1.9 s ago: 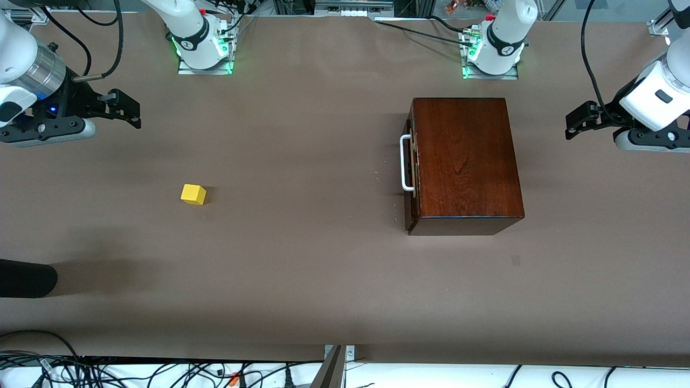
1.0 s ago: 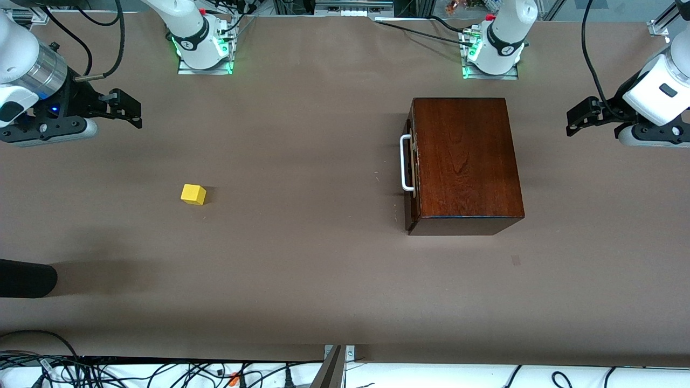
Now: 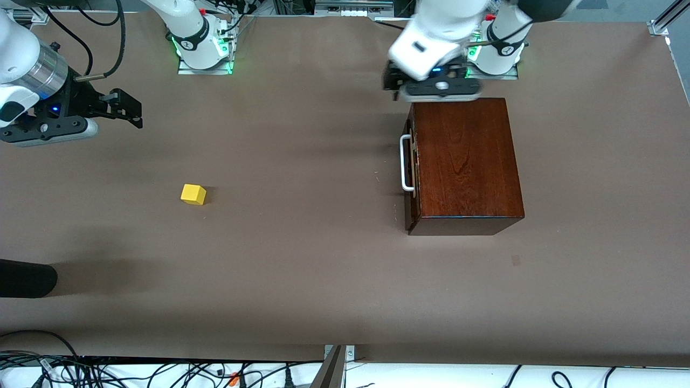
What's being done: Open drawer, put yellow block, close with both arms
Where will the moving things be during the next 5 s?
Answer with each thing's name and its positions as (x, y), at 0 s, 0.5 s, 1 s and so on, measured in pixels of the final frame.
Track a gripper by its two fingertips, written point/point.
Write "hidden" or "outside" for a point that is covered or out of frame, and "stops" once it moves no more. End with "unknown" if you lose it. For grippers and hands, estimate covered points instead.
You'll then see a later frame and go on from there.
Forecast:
wooden drawer with white handle: (455, 165) (455, 165) (455, 165) (455, 165) (455, 165) (455, 165) (455, 165) (450, 165) (438, 165) (428, 166) (413, 166)
robot's left gripper: (396, 96)/(438, 95) (372, 126)/(410, 123) (373, 146)/(406, 142) (373, 154)/(403, 150) (374, 157)/(404, 153) (377, 160)/(405, 156) (376, 161)/(404, 156) (370, 163)/(399, 158) (357, 163)/(385, 159) (346, 164)/(375, 160) (330, 162)/(359, 159)
robot's right gripper: (96, 131)/(139, 125) (96, 131)/(139, 125) (96, 131)/(139, 125) (96, 132)/(139, 126) (105, 143)/(146, 137) (120, 159)/(159, 153) (130, 172)/(166, 167) (143, 185)/(175, 183) (160, 195)/(189, 197) (167, 194)/(195, 196) (172, 193)/(199, 195)

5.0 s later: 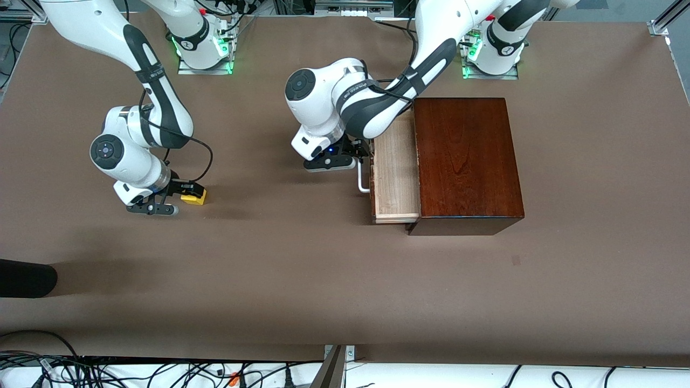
yellow block: (193, 194) (193, 194) (193, 194) (193, 194) (202, 192) (232, 184) (292, 163) (370, 130) (389, 138) (382, 150) (380, 154)
robot's left gripper: (331, 162)/(360, 159) (323, 163)/(353, 161) (321, 168)/(354, 164) (429, 155)/(471, 153) (518, 142)/(561, 140) (564, 129)/(607, 130) (574, 129)/(619, 132) (572, 136)/(617, 139) stops
robot's right gripper: (172, 193)/(199, 195) (176, 193)/(200, 194) (179, 193)/(199, 194) (182, 193)/(198, 194) (182, 193)/(198, 194) (193, 191)/(211, 191) (278, 162)/(298, 157) (359, 127)/(377, 121) (380, 134)/(397, 127) (373, 147)/(389, 141) (370, 153)/(391, 146)

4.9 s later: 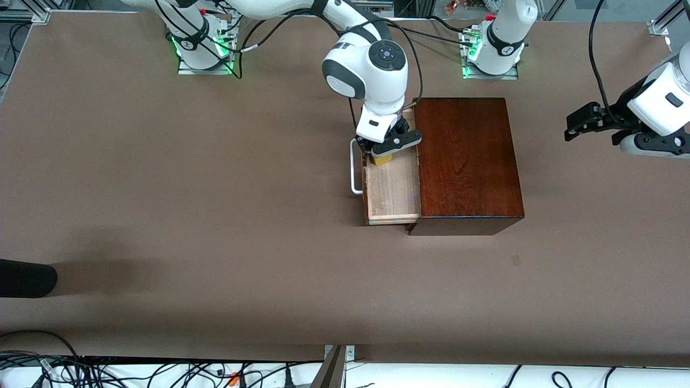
yellow block: (381, 154) (377, 153) (376, 152) (376, 152) (376, 152) (376, 152) (376, 152) (382, 151) (398, 151) (410, 151) hidden
wooden drawer with white handle: (405, 166) (403, 166) (402, 166) (402, 166) (402, 166) (402, 166) (402, 166) (409, 166) (425, 165) (443, 165) (455, 165)
robot's left gripper: (567, 136)/(612, 140) (566, 138)/(610, 141) (551, 129)/(594, 149) (446, 112)/(465, 148) (354, 120)/(352, 153) (347, 141)/(340, 170) (353, 147)/(346, 174) (359, 146)/(353, 174) (383, 147)/(379, 176) (400, 146)/(399, 176) (411, 146)/(411, 176)
robot's right gripper: (372, 153)/(389, 147) (358, 146)/(390, 137) (286, 153)/(327, 148) (182, 156)/(224, 152) (112, 126)/(153, 121) (106, 136)/(147, 133) (95, 139)/(137, 137) (88, 140)/(132, 139) stops

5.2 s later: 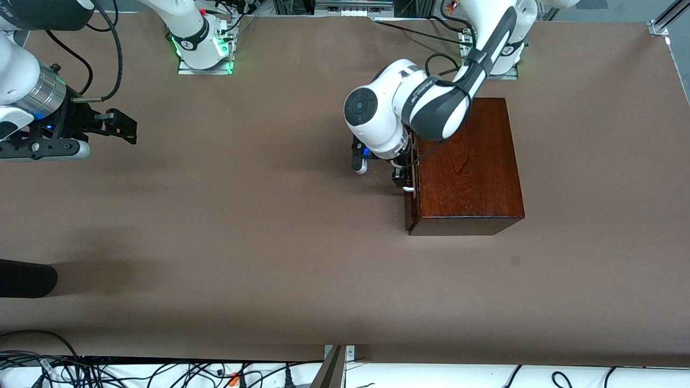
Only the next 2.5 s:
robot's left gripper: (407, 149)/(407, 180) (409, 124)/(432, 152) (493, 134)/(535, 154) (559, 137)/(604, 145) stops

